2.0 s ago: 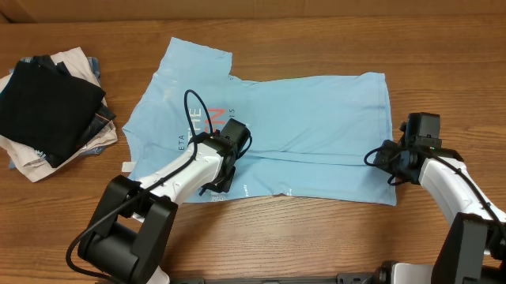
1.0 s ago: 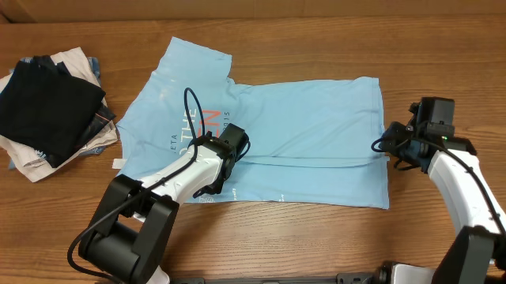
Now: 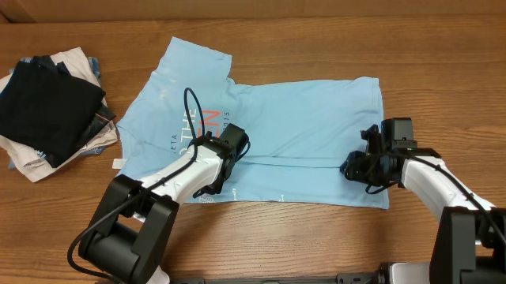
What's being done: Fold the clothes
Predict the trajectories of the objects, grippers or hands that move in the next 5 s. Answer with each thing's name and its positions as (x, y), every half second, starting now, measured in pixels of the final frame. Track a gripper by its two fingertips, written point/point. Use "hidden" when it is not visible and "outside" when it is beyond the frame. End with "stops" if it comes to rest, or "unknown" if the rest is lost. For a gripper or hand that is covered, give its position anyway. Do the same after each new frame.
light blue t-shirt: (247, 134) (247, 134) (247, 136) (247, 139) (248, 142) (251, 146) (258, 152) stops
robot's left gripper: (183, 178)/(198, 183) (182, 178)/(197, 183) (178, 174)/(198, 181) (178, 185)/(199, 191) (180, 195)/(202, 201) (179, 194)/(203, 201) (187, 195)/(212, 201) (183, 163)/(223, 172) (156, 105)/(188, 103) (150, 77)/(176, 74) (157, 88)/(180, 85)
robot's right gripper: (341, 168)/(353, 171) (346, 149)/(362, 152) (350, 153)/(367, 156) (357, 172)/(376, 176) (365, 182)/(384, 188) (380, 188)/(397, 199) (387, 191)/(402, 204) (398, 168)/(416, 182) (402, 142)/(423, 155) (397, 143)/(418, 155) (397, 142)/(418, 155)

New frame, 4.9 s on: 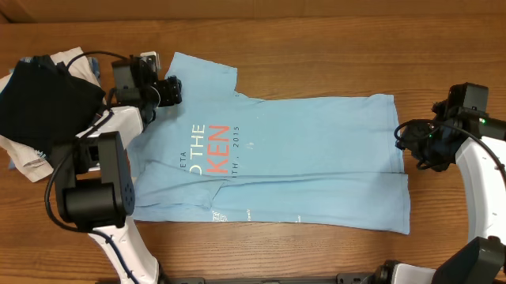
light blue t-shirt: (259, 153) (259, 153) (259, 153) (259, 155) (259, 155) (259, 155) (259, 155) (261, 161) (265, 170) (268, 182) (269, 185)
robot's left gripper: (157, 87)/(180, 84) (160, 91)/(177, 89) (170, 96)/(171, 96) (170, 105)/(171, 105) (170, 109)/(172, 109) (170, 110)/(172, 110) (174, 107)/(174, 107) (149, 94)/(149, 94) (153, 123)/(153, 123) (143, 142)/(143, 142) (147, 161)/(147, 161)
robot's right gripper: (397, 143)/(418, 155) (397, 143)/(418, 155) (398, 137)/(419, 149) (392, 106)/(414, 115) (384, 98)/(404, 104) (383, 97)/(387, 98) (391, 101)/(391, 101) (402, 100)/(402, 100) (410, 123)/(410, 123) (416, 147)/(417, 148) (417, 159)/(420, 161)

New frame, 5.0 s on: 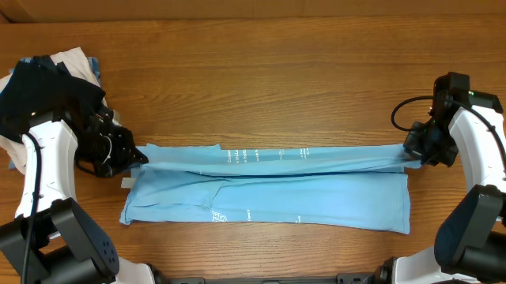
robot's left gripper: (147, 161)/(147, 161) (144, 176)/(144, 176) (143, 184)/(143, 184) (152, 191)/(152, 191) (140, 200)/(147, 196) (139, 191)/(149, 186) (164, 175)/(174, 171) (165, 175)/(175, 172) (163, 176)/(174, 172) (163, 182)/(174, 178) (170, 194)/(176, 192)
robot's right gripper: (417, 159)/(420, 161) (415, 171)/(418, 173) (411, 171)/(422, 176) (410, 171)/(422, 176) (410, 171)/(422, 176) (404, 170)/(422, 178) (395, 177)/(418, 188) (394, 179)/(411, 188) (391, 190)/(406, 197) (392, 198)/(398, 201) (396, 201)/(396, 201)

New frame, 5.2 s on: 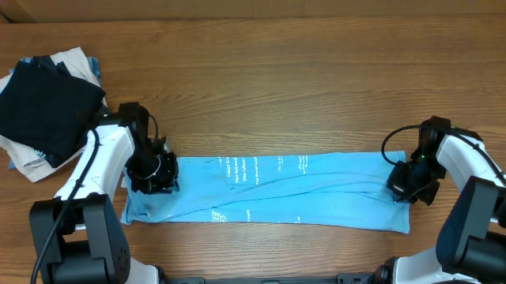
light blue t-shirt: (268, 189) (268, 189) (268, 190) (268, 191) (268, 191) (268, 191) (268, 191) (267, 190) (269, 185) (270, 181) (270, 177)
robot's left gripper: (172, 191)/(178, 189) (173, 191)/(179, 189) (168, 179)/(175, 177) (168, 179)/(175, 177) (167, 180)/(175, 177) (167, 180)/(175, 177) (167, 181)/(176, 177) (166, 186)/(176, 183) (171, 168)/(179, 164) (179, 173)/(187, 169) (168, 172)/(176, 169)
robot's right gripper: (396, 201)/(396, 201) (396, 202)/(396, 202) (403, 208)/(403, 208) (407, 212)/(407, 212) (396, 199)/(419, 215) (397, 190)/(422, 209) (393, 179)/(420, 200) (389, 189)/(401, 199) (394, 185)/(394, 185) (397, 172)/(397, 172) (396, 172)/(397, 173)

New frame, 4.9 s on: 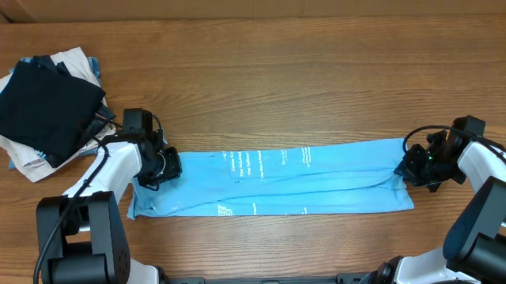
light blue t-shirt: (270, 181) (268, 162) (271, 151) (280, 147) (281, 144) (268, 144) (264, 145) stops
robot's left gripper: (170, 176)/(178, 173) (164, 148)/(171, 146) (164, 132)/(174, 130) (154, 131)/(173, 127) (153, 137)/(170, 133) stops
robot's right gripper: (396, 172)/(397, 173) (398, 163)/(398, 164) (395, 146)/(396, 147) (415, 141)/(416, 142) (373, 113)/(374, 113) (322, 129)/(323, 130) (300, 136)/(301, 136) (295, 138)/(296, 138) (283, 139)/(305, 138) (317, 135)/(337, 136) (313, 146)/(322, 146)

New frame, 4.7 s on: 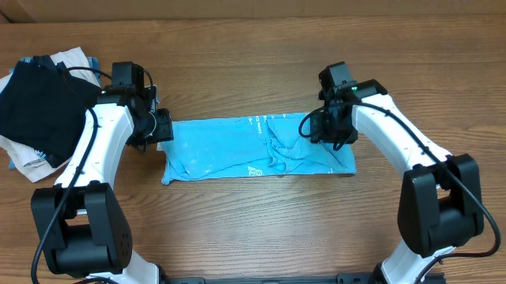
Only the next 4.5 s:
robot's right gripper: (312, 139)/(331, 140) (310, 160)/(316, 159) (299, 177)/(313, 174) (299, 178)/(314, 174) (275, 154)/(292, 151) (277, 152)/(297, 150) (273, 161)/(293, 154) (269, 155)/(288, 148) (266, 156)/(285, 148) (274, 154)/(280, 152)

